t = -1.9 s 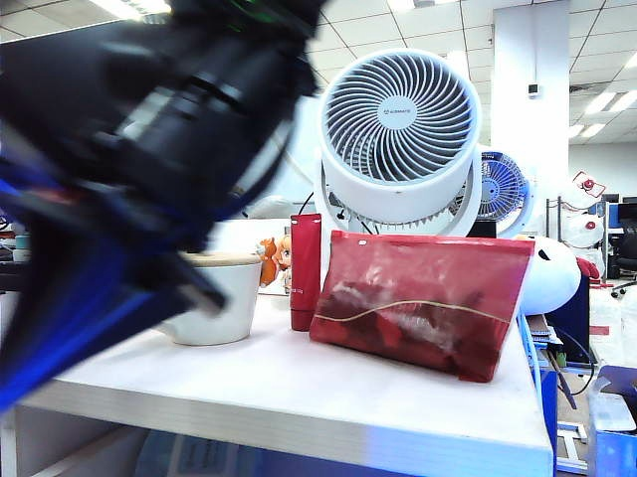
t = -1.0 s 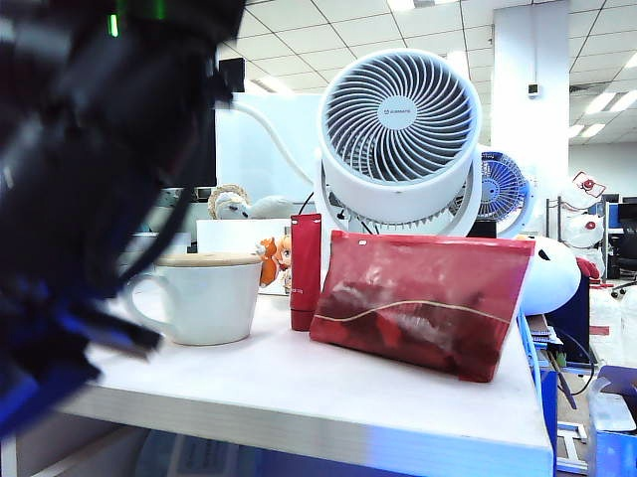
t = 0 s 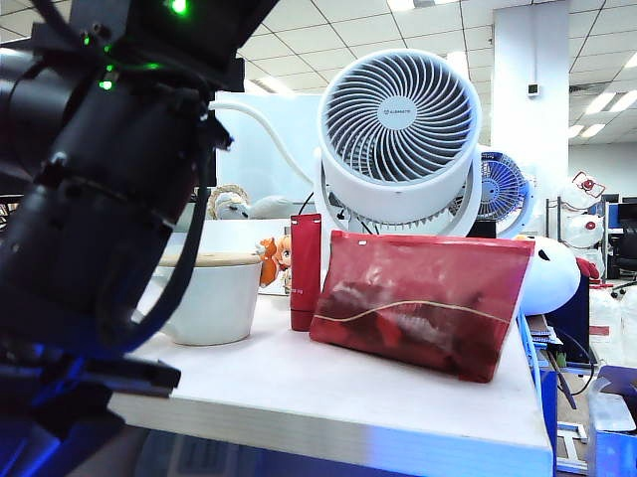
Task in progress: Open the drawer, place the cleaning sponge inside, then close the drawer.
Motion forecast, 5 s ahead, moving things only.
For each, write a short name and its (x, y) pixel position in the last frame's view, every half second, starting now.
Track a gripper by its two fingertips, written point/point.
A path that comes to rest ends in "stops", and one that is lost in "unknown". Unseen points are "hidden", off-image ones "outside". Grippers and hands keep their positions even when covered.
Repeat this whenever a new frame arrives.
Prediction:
white drawer: hidden hidden hidden hidden (45, 469) (85, 462) (117, 455) (134, 450) stops
yellow cleaning sponge: hidden hidden hidden (239, 471) (252, 465) hidden hidden hidden hidden hidden hidden
robot's right gripper: outside outside outside outside outside outside outside outside outside/(224, 475) (163, 421)/(166, 418) (160, 226)/(163, 226)

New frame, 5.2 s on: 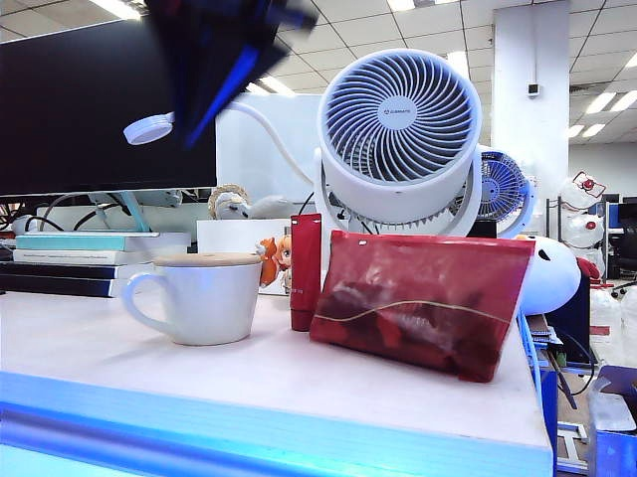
robot's right gripper: (186, 132)/(189, 131) outside outside outside outside (449, 6)/(452, 8) outside outside outside outside outside

